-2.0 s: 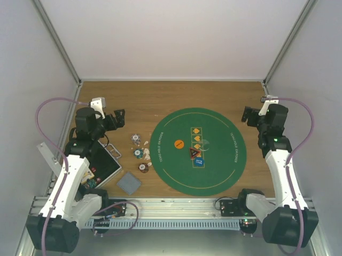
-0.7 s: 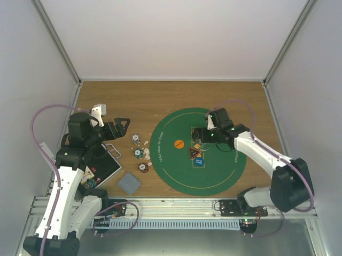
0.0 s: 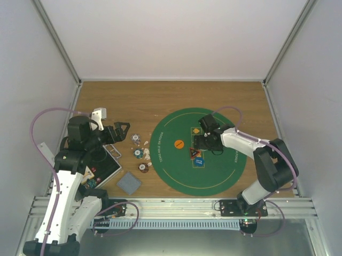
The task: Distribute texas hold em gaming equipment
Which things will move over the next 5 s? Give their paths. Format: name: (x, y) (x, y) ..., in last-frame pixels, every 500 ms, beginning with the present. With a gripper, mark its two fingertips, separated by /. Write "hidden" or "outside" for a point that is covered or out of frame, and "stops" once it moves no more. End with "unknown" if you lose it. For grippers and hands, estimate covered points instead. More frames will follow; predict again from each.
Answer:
clear round dealer button: (204, 145) (204, 145) (206, 149) (216, 164) (220, 171) (219, 172) (216, 171) stops
robot's right gripper: (196, 145)/(213, 146) (197, 145)/(212, 146) (201, 148)/(213, 148) (213, 168)/(226, 171) (214, 170)/(226, 173) (212, 170)/(224, 173) (210, 169)/(222, 172) (205, 157)/(222, 160) (189, 150)/(200, 151) (193, 160)/(206, 161) (187, 164)/(199, 163)

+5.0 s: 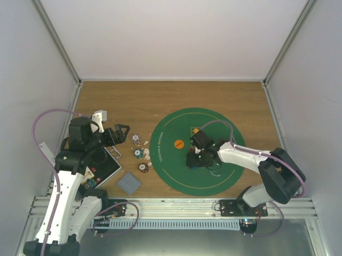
blue small blind button: (194, 164) hidden (176, 170) hidden hidden hidden (167, 151) stops
robot's right gripper: (187, 164)/(199, 163) (172, 170)/(183, 166) (175, 176)/(186, 170) (177, 174)/(185, 170) (170, 162)/(177, 158) (165, 156)/(173, 152) (175, 142)/(186, 138) (176, 149)/(186, 146) (177, 138)/(185, 137) (183, 124)/(191, 123) (182, 123)/(192, 122)

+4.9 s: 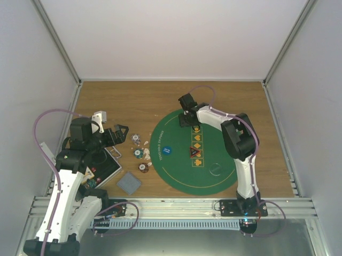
red and black triangular marker: (194, 153) (194, 153) (194, 153) (200, 153) (208, 153) (216, 154) (220, 156) (224, 159) (223, 159) (225, 164) (225, 165)
robot's right gripper: (182, 123)/(192, 121) (185, 128)/(202, 127) (186, 151)/(203, 150) (190, 152)/(202, 151) (205, 153)/(217, 155) (214, 152)/(225, 156) (218, 156)/(234, 163) (216, 147)/(230, 152) (217, 154)/(227, 157) (221, 159)/(230, 161) (218, 151)/(234, 156)

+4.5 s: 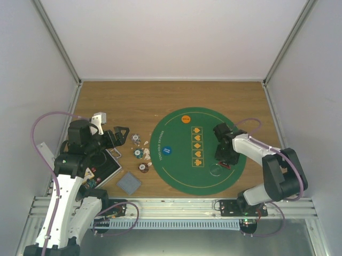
robot's left gripper: (112, 133)/(128, 129) (112, 133)/(128, 129) (104, 134)/(122, 128) (99, 137)/(118, 129) stops
robot's right gripper: (222, 159)/(230, 162) (217, 149)/(234, 154) (171, 145)/(189, 141) (136, 168)/(150, 156) (137, 172)/(148, 160) (140, 172)/(148, 162) (140, 171)/(147, 163) (140, 172)/(147, 164) (141, 171)/(147, 164) (143, 167)/(149, 161) (181, 171)/(189, 167)

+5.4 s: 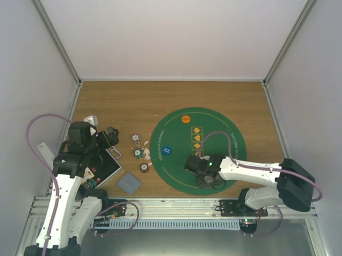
robot's right gripper: (202, 183)/(211, 181) (207, 183)/(216, 183) (207, 183)/(217, 183) (191, 168)/(207, 167) (148, 168)/(160, 159) (139, 172)/(148, 161) (140, 172)/(148, 163) stops

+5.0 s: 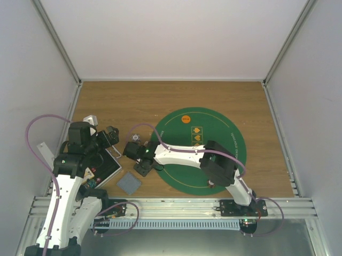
robot's right gripper: (141, 171)/(147, 164) (151, 164)/(158, 158) (153, 161)/(160, 156) (154, 162)/(162, 157) (150, 160)/(160, 153) (140, 168)/(149, 159) (140, 172)/(148, 162) (141, 173)/(149, 164) (141, 173)/(148, 165) stops

